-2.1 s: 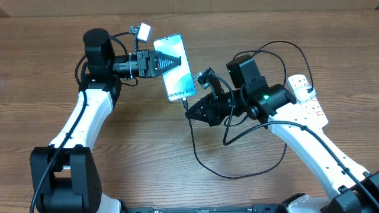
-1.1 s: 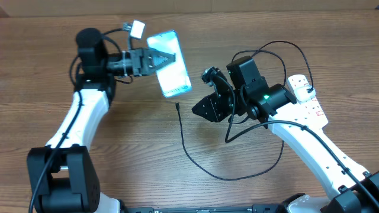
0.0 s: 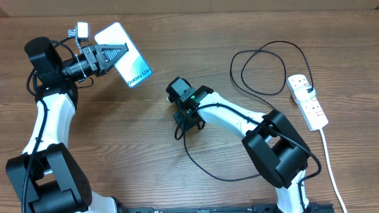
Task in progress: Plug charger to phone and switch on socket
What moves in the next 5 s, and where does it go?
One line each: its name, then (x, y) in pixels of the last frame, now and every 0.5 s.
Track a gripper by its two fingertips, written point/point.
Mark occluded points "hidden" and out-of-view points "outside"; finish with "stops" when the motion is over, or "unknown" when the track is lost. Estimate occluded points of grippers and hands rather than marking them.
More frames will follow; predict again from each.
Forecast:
Galaxy S24+ smartphone: (123, 55) (123, 55) (123, 55) (123, 55) (124, 55) (137, 58) (146, 58) (147, 57) (151, 58) (154, 59) (155, 61)
black charging cable plug: hidden hidden hidden hidden hidden (196, 99) (206, 94) (216, 92) (197, 95) (179, 97) (174, 100)
robot's left gripper: (126, 49)/(126, 49) (126, 50)/(126, 49) (126, 49)/(126, 49) (126, 49)/(126, 49) (127, 50)/(127, 50) (142, 53)/(142, 53) (150, 52)/(150, 52) (151, 51)/(151, 51) (156, 49)/(156, 49) (158, 53)/(158, 53) (160, 56)/(160, 56)
robot's right gripper: (183, 124)/(192, 118) (200, 122)/(200, 122) (214, 108)/(227, 105) (214, 103)/(225, 102) (214, 104)/(214, 104) (198, 112)/(198, 112) (210, 127)/(210, 127) (211, 104)/(211, 104) (192, 116)/(192, 116) (180, 114)/(180, 114) (177, 113)/(177, 113)

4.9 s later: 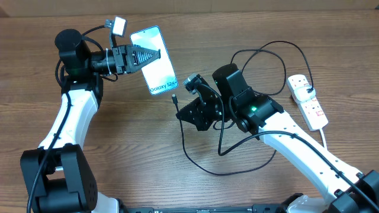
robot's left gripper: (159, 55)/(159, 55) (164, 57)/(164, 57) (164, 58)/(164, 58) (164, 58)/(164, 58) (163, 57)/(163, 57) (163, 57)/(163, 57) (163, 57)/(163, 57) (163, 56)/(163, 56) (163, 56)/(163, 56) (163, 56)/(163, 56) (167, 56)/(167, 56)

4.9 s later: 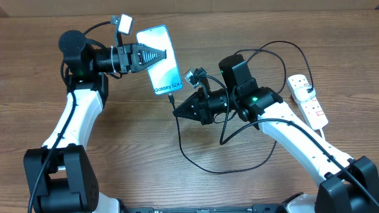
robot's right gripper: (176, 112)/(176, 112) (176, 112)/(176, 112) (179, 107)/(179, 107) (179, 108)/(179, 108) (179, 108)/(179, 108) (178, 109)/(178, 109) (178, 109)/(178, 109) (178, 108)/(178, 108) (177, 108)/(177, 108) (179, 104)/(179, 104) (180, 106)/(180, 106)

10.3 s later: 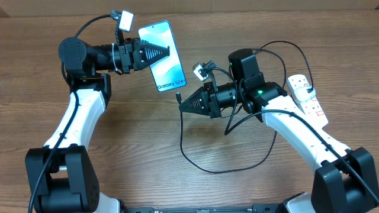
black charging cable plug: (178, 96) (177, 96) (177, 96) (177, 96) (177, 96) (177, 96) (179, 93) (182, 87) hidden hidden hidden
robot's right gripper: (181, 107)/(181, 107) (180, 107)/(180, 107) (180, 107)/(180, 107) (180, 106)/(180, 106) (180, 107)/(180, 107) (179, 103)/(179, 103) (182, 110)/(189, 98) (171, 109)/(183, 97) (183, 92)/(190, 87) (181, 90)/(182, 89) (178, 86)/(179, 86)

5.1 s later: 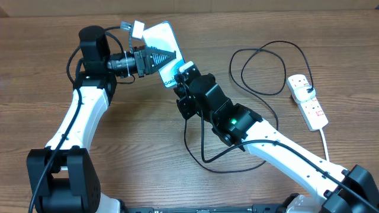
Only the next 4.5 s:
Galaxy S24+ smartphone: (165, 54) (170, 74) (174, 93) (160, 108) (156, 114) (156, 116) (157, 118) (158, 116) (161, 114) (161, 114)
black charging cable plug: hidden hidden (181, 123) (166, 133) (159, 140) (159, 142) (160, 143) (161, 141) (164, 139) (164, 139)
robot's left gripper: (174, 57)/(175, 57) (178, 62)/(178, 62) (183, 91)/(183, 91) (159, 112)/(159, 112) (157, 113)/(158, 112) (158, 119)/(159, 119) (155, 119)/(160, 118) (153, 117)/(158, 116) (147, 114)/(155, 114) (132, 88)/(144, 87)
robot's right gripper: (179, 87)/(179, 87) (171, 95)/(186, 85) (179, 76)/(206, 63) (179, 77)/(207, 63) (180, 76)/(210, 62) (179, 75)/(210, 60) (178, 74)/(209, 59) (175, 72)/(207, 58) (175, 72)/(207, 57) (236, 62)/(237, 62)

